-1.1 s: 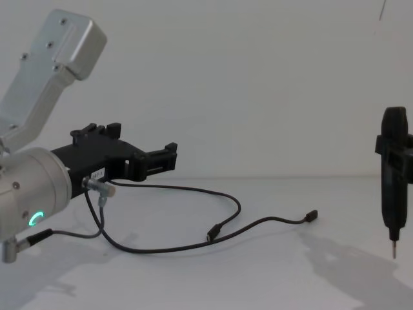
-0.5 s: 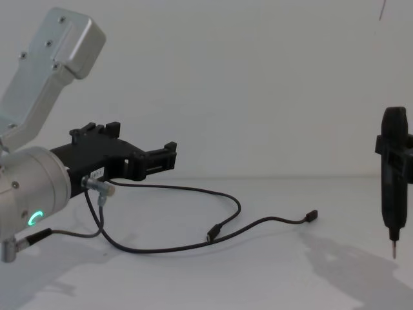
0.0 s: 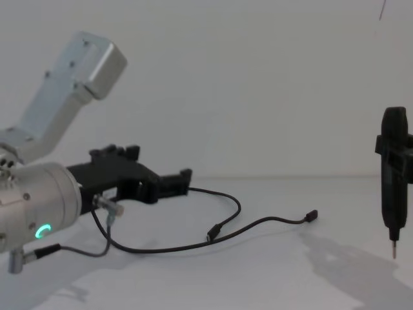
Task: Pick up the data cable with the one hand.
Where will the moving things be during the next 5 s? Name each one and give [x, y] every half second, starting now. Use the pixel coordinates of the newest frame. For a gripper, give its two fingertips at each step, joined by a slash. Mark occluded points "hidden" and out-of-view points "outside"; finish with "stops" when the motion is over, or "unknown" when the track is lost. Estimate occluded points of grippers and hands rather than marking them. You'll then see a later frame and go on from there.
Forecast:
black data cable: [185, 221] [185, 221] [185, 221] [185, 221] [185, 221] [185, 220] [184, 220] [185, 217] [187, 211] [189, 208] [190, 208]
black test pen: [394, 174] [394, 174] [394, 174] [394, 174] [394, 174] [394, 174] [394, 174] [394, 174] [394, 172] [383, 154] [359, 115]
robot's left gripper: [139, 147]/[189, 171] [179, 181]/[221, 210] [220, 184]/[256, 213] [233, 193]/[268, 220] [248, 199]/[280, 222] [266, 203]/[283, 215] [273, 207]/[276, 209] [275, 204]/[277, 205] [278, 175]/[280, 176] [277, 169]/[279, 171] [277, 168]/[279, 170]
robot's right gripper: [379, 144]/[396, 141] [379, 144]/[396, 141] [379, 144]/[396, 141] [379, 144]/[396, 141] [379, 144]/[396, 141] [379, 144]/[396, 141] [379, 144]/[396, 141] [379, 144]/[396, 141] [379, 144]/[396, 141] [373, 122]/[390, 119] [347, 70]/[364, 69]

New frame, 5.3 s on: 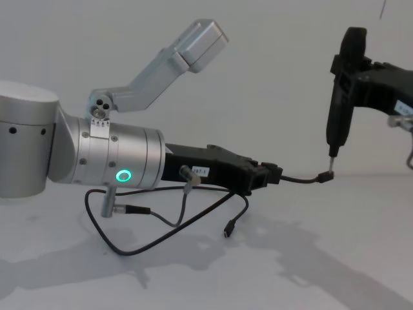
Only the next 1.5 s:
black test pen: [345, 92] [339, 103] [340, 109] [347, 110]
robot's right gripper: [335, 65]/[352, 64] [329, 77]/[345, 76] [331, 84]/[347, 82] [339, 86]/[354, 84]

